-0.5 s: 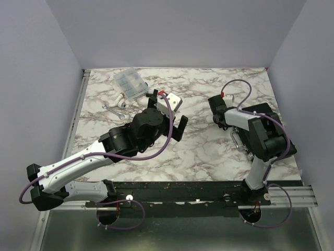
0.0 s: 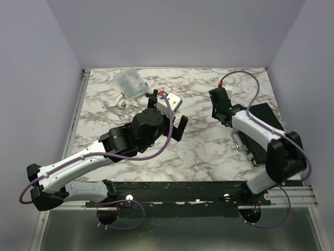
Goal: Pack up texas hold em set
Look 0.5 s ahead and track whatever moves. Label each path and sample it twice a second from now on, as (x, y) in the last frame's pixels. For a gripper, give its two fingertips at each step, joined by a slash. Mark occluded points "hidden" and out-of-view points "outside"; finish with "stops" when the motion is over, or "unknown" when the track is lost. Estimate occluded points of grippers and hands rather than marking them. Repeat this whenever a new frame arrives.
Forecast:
robot's left gripper: (166, 111)/(186, 123) (155, 108)/(176, 119)
robot's right gripper: (217, 112)/(222, 113) (223, 106)/(240, 109)

